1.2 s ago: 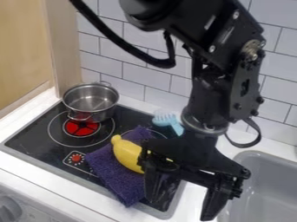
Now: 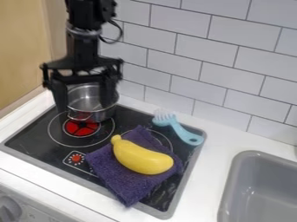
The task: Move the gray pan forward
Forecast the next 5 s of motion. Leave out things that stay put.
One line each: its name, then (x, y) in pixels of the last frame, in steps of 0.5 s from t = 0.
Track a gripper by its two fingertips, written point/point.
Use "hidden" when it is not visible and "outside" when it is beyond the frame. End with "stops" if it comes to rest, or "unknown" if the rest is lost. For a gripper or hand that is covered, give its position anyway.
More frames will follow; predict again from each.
silver metal pan: (91, 102) (91, 102) (91, 102) (92, 102) (92, 99) (78, 95) (62, 105) (51, 128) (36, 135) (30, 138) (30, 138)
black robot gripper: (62, 112)/(106, 107) (51, 111)/(90, 106) (39, 111)/(73, 106) (52, 117)/(72, 113) (63, 113)/(69, 111) (48, 110)/(55, 107) (30, 124)/(37, 121) (20, 152)/(28, 148) (10, 162)/(19, 156) (5, 147)/(28, 136) (22, 111)/(62, 100)

